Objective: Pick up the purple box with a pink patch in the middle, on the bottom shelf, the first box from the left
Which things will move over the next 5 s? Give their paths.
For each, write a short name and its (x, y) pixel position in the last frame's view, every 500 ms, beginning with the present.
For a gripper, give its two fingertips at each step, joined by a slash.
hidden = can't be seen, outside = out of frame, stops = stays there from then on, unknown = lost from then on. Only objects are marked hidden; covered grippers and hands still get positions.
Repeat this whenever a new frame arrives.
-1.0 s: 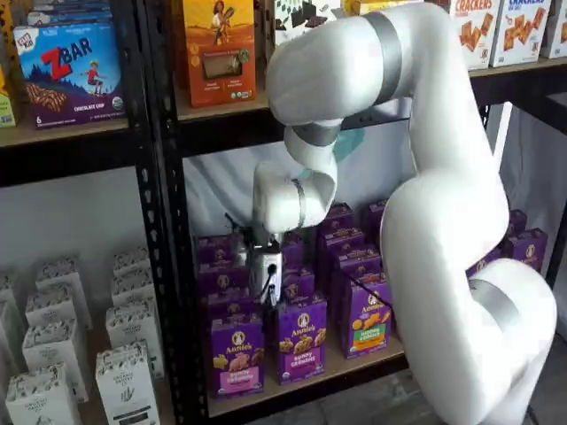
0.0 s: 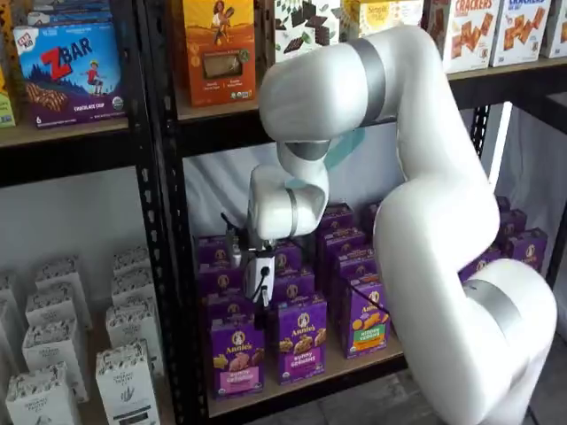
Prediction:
purple box with pink label: (237, 358) (237, 358) (237, 358) (237, 358) (237, 359) (237, 361) (238, 363) (240, 366) (245, 367) (250, 367) (255, 367)
robot gripper: (260, 329)/(256, 312) (255, 338)/(251, 321) (255, 351)/(250, 331) (253, 356)/(248, 336) (252, 357)/(248, 340) (252, 356)/(249, 343) (252, 355)/(250, 344) (254, 354)/(251, 343) (257, 351)/(254, 341) (261, 349)/(257, 339) (265, 347)/(261, 336)

